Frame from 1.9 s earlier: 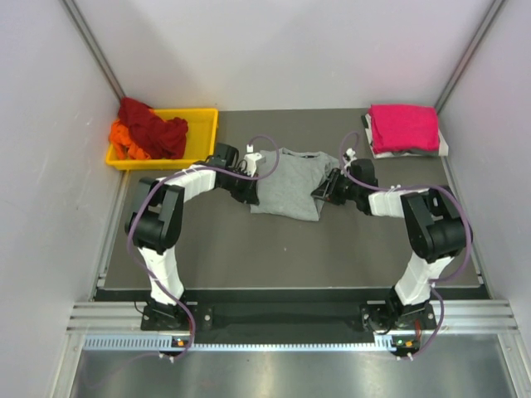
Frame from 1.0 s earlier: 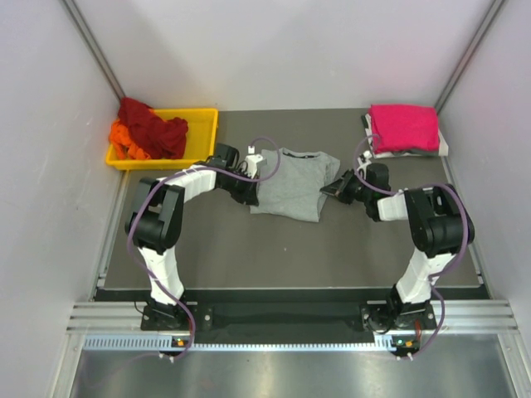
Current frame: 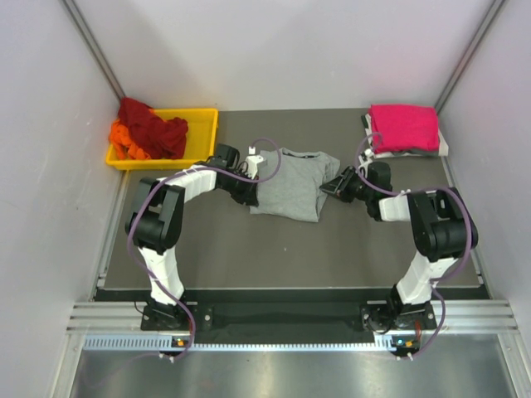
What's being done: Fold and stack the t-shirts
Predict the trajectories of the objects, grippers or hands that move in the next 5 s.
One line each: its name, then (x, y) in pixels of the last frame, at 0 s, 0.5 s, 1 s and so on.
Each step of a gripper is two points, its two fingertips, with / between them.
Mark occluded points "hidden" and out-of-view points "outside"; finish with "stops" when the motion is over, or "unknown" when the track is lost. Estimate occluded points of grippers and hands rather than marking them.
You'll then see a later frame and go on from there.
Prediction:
robot's left gripper: (258, 205)/(258, 205) (258, 205)/(258, 205) (258, 205)/(258, 205) (258, 206)/(258, 206) (259, 207)/(259, 207) (258, 207)/(258, 207) (257, 209)/(257, 209) (252, 186)/(260, 193) (259, 157)/(269, 163) (270, 164)/(270, 164) (270, 154)/(270, 154)
robot's right gripper: (320, 186)/(322, 188) (315, 189)/(316, 189) (332, 183)/(332, 183) (332, 180)/(335, 182) (319, 204)/(323, 206) (316, 205)/(316, 205) (326, 215)/(326, 215) (327, 195)/(333, 198) (323, 166)/(331, 168) (322, 178)/(322, 178) (330, 164)/(330, 164)

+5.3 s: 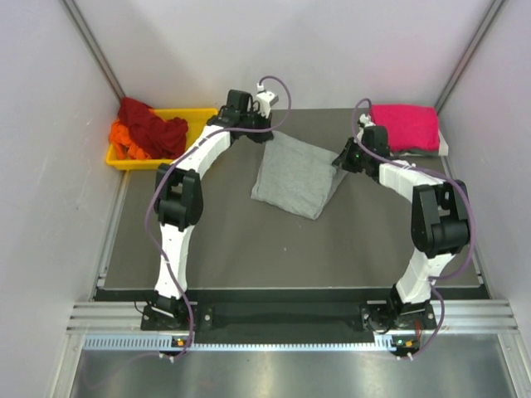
gray t-shirt: (299, 174) (300, 174) (300, 175) (299, 175) (298, 172) (312, 161) (336, 145) (368, 127) (385, 124) (393, 122) (397, 123)
robot's left gripper: (272, 138)/(272, 138) (281, 144)/(284, 146) (271, 134)/(285, 142) (261, 130)/(274, 140) (244, 141)/(258, 150) (226, 147)/(240, 156) (226, 148)/(240, 157) (226, 148)/(240, 157) (226, 150)/(239, 159) (223, 155)/(236, 164) (223, 159)/(235, 167)
robot's right gripper: (334, 163)/(334, 163) (337, 163)/(341, 165) (334, 171)/(353, 184) (328, 170)/(338, 180) (327, 172)/(328, 172) (336, 135)/(337, 135) (358, 120)/(358, 120) (381, 96)/(382, 96) (407, 93)/(407, 93) (426, 89)/(427, 89) (435, 102)/(439, 102)

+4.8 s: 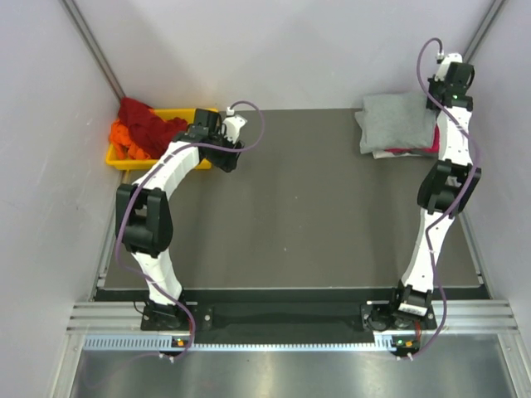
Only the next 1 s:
robot's left gripper: (223, 159)/(235, 167) (221, 161)/(233, 170) (209, 187)/(222, 197)
robot's right gripper: (432, 101)/(432, 101) (426, 111)/(455, 109) (429, 109)/(464, 114)

